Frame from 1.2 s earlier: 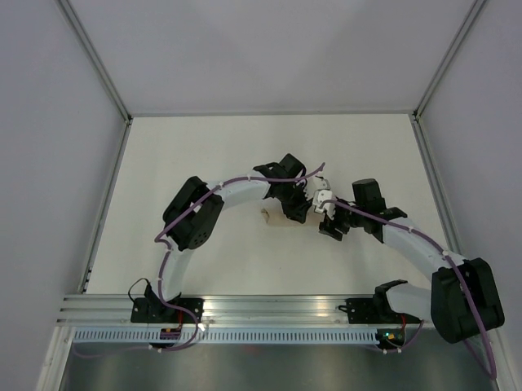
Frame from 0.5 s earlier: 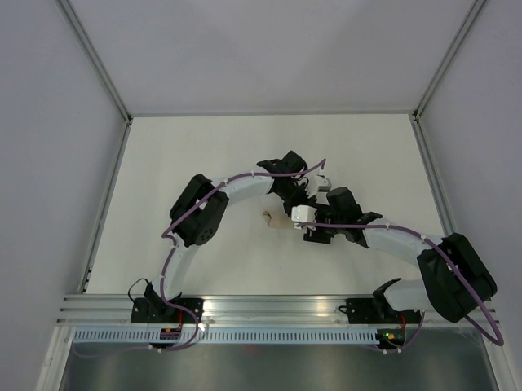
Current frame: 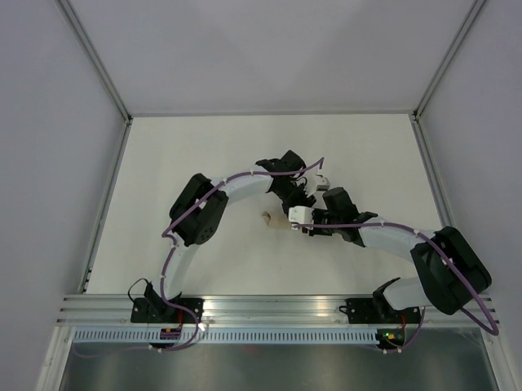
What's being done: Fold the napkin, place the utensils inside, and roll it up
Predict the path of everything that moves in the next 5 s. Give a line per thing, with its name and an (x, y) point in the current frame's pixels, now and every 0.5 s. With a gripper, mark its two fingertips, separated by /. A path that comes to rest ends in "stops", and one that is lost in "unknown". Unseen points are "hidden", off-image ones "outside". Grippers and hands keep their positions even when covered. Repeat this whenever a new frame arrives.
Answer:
rolled beige napkin: (300, 222) (299, 219) (299, 217) (295, 212) (293, 212) (290, 211) (289, 210) (288, 205) (289, 201) (291, 198) (293, 197)
robot's left gripper: (303, 222)/(305, 227) (295, 210)/(299, 216) (272, 171)/(279, 175) (250, 197)/(259, 195) (269, 207)/(278, 204) (271, 203)/(280, 199) (271, 198)/(279, 194) (270, 191)/(279, 187) (275, 182)/(284, 179) (279, 179)/(288, 177) (281, 177)/(290, 175)
robot's right gripper: (311, 226)/(311, 219) (310, 225)/(310, 219) (306, 223)/(307, 218) (298, 219)/(300, 214) (292, 216)/(295, 212) (290, 215)/(293, 211) (288, 213)/(291, 210) (287, 211)/(294, 204) (294, 199)/(302, 192) (302, 194)/(307, 191) (307, 203)/(309, 202)

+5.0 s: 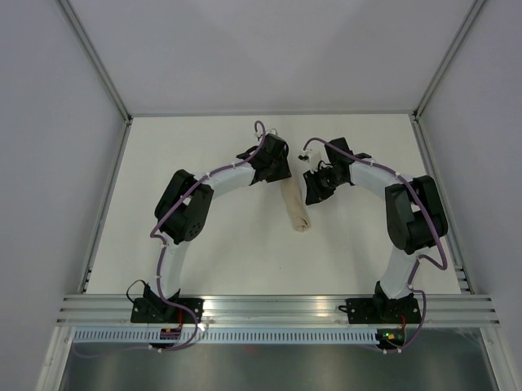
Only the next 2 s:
robot's left gripper: (281, 177)/(290, 175) (281, 177)/(290, 175) (280, 177)/(289, 174) (279, 170)/(290, 167) (263, 158)/(275, 157)
robot's right gripper: (307, 202)/(309, 201) (307, 206)/(309, 205) (307, 206)/(309, 205) (309, 205)/(311, 204) (324, 185)/(327, 184)

